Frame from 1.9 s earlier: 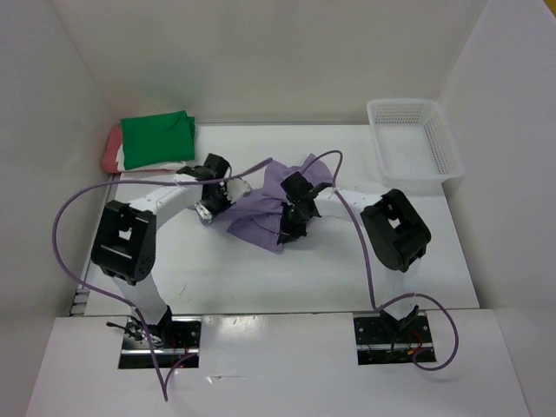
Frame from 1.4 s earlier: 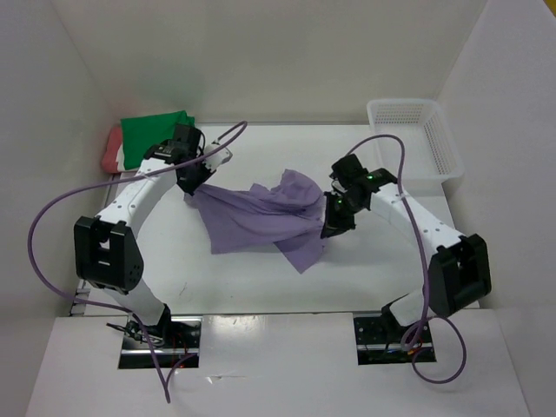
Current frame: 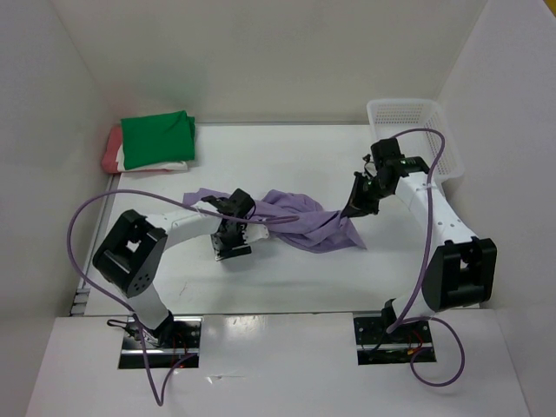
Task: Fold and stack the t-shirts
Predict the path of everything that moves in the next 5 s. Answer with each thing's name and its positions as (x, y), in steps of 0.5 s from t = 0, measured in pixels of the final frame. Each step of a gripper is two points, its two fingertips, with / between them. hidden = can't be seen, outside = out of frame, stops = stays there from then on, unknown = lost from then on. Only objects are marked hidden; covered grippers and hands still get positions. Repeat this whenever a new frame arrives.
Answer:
purple t-shirt: (285, 220) (280, 227) (274, 235) (266, 241) (252, 242) (252, 242) (249, 195) (274, 140) (292, 148) (277, 188) (279, 195)
robot's left gripper: (219, 239)/(223, 259) (219, 243)/(219, 243) (194, 238)/(194, 238) (177, 249)/(177, 249) (158, 256)/(158, 256) (157, 254)/(157, 254) (167, 228)/(167, 228) (148, 67)/(148, 67) (157, 138)/(157, 138) (161, 250)/(161, 250) (164, 248)/(164, 248)
robot's right gripper: (342, 216)/(342, 216) (331, 238)/(331, 238) (313, 260)/(326, 263) (343, 257)/(365, 266) (322, 273)/(345, 282) (323, 280)/(341, 289) (330, 236)/(330, 236) (390, 53)/(390, 53) (374, 127)/(374, 127) (348, 262)/(348, 262) (352, 245)/(352, 245)

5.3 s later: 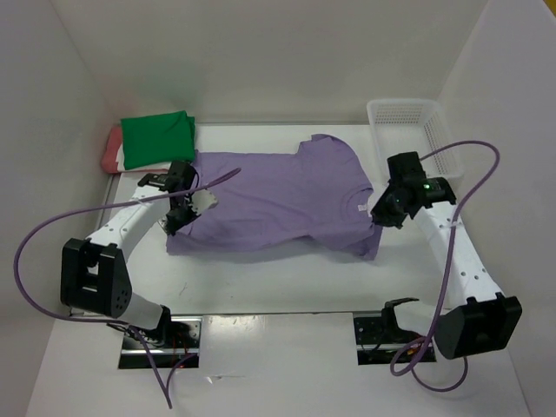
purple t-shirt: (280, 199) (288, 164) (296, 127) (291, 158) (274, 211) (273, 211) (272, 212) (273, 214) (275, 219) stops
robot's left gripper: (170, 233)/(170, 233) (192, 171)/(192, 171) (168, 44)/(168, 44) (187, 187)/(187, 187) (181, 250)/(181, 250) (171, 258)/(171, 258) (162, 258)/(162, 258) (163, 260)/(163, 260) (159, 262)/(159, 262) (158, 265)/(158, 265) (158, 266)/(158, 266)
robot's right gripper: (374, 221)/(374, 221) (377, 158)/(377, 158) (428, 52)/(428, 52) (375, 199)/(375, 199) (368, 244)/(368, 244) (364, 248)/(364, 248) (363, 255)/(363, 255) (357, 263)/(359, 263) (336, 289)/(344, 293) (336, 239)/(355, 238) (343, 241)/(355, 239)

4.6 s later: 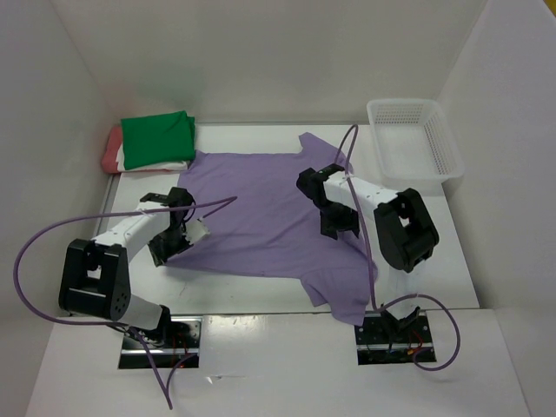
robot's right gripper: (338, 238)/(358, 236) (347, 241)/(356, 240) (380, 226)/(383, 228) (380, 219)/(387, 222) (327, 192)/(344, 194) (336, 188)/(336, 188) (361, 175)/(373, 177) (331, 195)/(351, 198) (315, 293)/(340, 297) (319, 313)/(346, 316) (331, 306)/(332, 306)

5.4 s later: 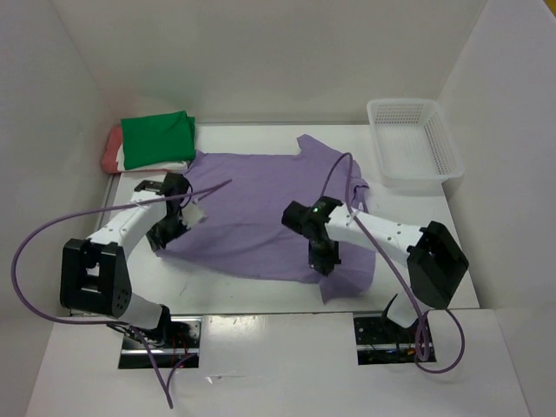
purple t-shirt: (277, 218) (275, 205) (275, 199) (274, 197) (274, 195) (274, 195) (273, 196) (271, 199) (263, 215) (257, 229) (256, 232)
robot's left gripper: (155, 250)/(155, 250) (165, 219)/(165, 219) (169, 216)/(169, 216) (171, 216)/(171, 216) (170, 213)/(170, 213) (159, 201)/(165, 206) (172, 231)/(180, 245) (179, 237)/(179, 237) (159, 255)/(159, 255) (146, 269)/(147, 272) (159, 184)/(165, 191)
robot's right gripper: (327, 274)/(327, 274) (340, 211)/(340, 211) (340, 200)/(340, 200) (337, 187)/(337, 187) (334, 191)/(340, 190) (350, 189)/(366, 189) (369, 232)/(384, 242) (373, 233)/(374, 234) (369, 243)/(369, 243) (353, 256)/(380, 269) (349, 233)/(375, 247)

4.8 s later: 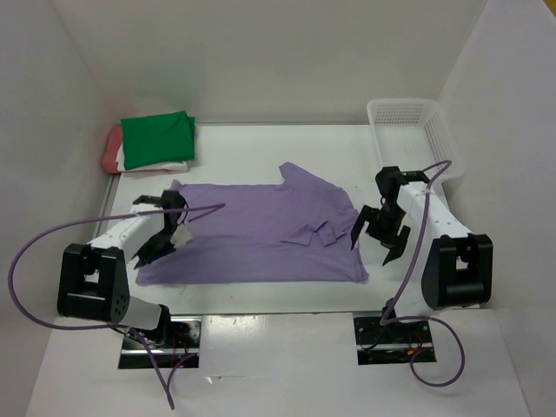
robot's left gripper: (132, 259)/(136, 267) (272, 207)/(271, 221) (310, 241)/(309, 248) (310, 246)/(310, 250) (309, 247)/(309, 247) (304, 241)/(304, 241) (299, 234)/(299, 236) (291, 218)/(291, 218) (282, 208)/(282, 208) (282, 209)/(282, 209) (283, 213)/(283, 213)
robot's right gripper: (354, 249)/(382, 263) (343, 228)/(359, 240) (345, 224)/(359, 235) (361, 220)/(374, 232) (359, 222)/(371, 234) (356, 224)/(368, 236) (349, 228)/(363, 239) (337, 229)/(353, 237) (319, 218)/(335, 220) (312, 223)/(326, 223) (315, 224)/(316, 224)

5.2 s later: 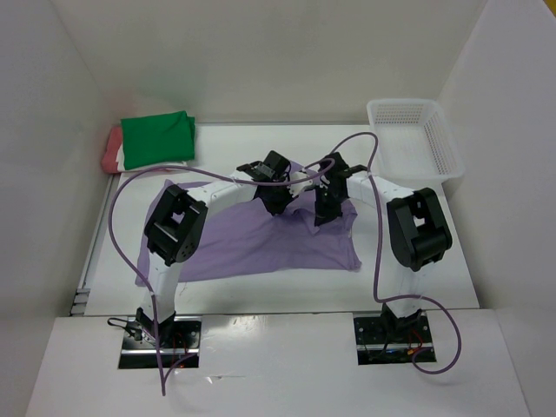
purple t-shirt: (252, 228) (252, 228) (252, 228) (252, 227) (252, 226) (252, 227) (253, 233) (254, 240) stops
robot's left gripper: (282, 213)/(282, 213) (281, 213)/(282, 214) (279, 212)/(280, 213) (276, 210)/(277, 212) (239, 206)/(243, 212) (169, 258)/(174, 267) (158, 259)/(163, 271) (156, 260)/(161, 272) (122, 248)/(137, 259) (132, 267)/(139, 270) (132, 282)/(132, 282)
robot's right gripper: (316, 224)/(316, 224) (323, 198)/(323, 198) (326, 194)/(326, 194) (319, 189)/(330, 188) (328, 244)/(351, 256) (334, 253)/(355, 273) (345, 267)/(345, 267) (338, 288)/(350, 297) (323, 229)/(342, 243) (308, 168)/(326, 174) (301, 176)/(320, 180)

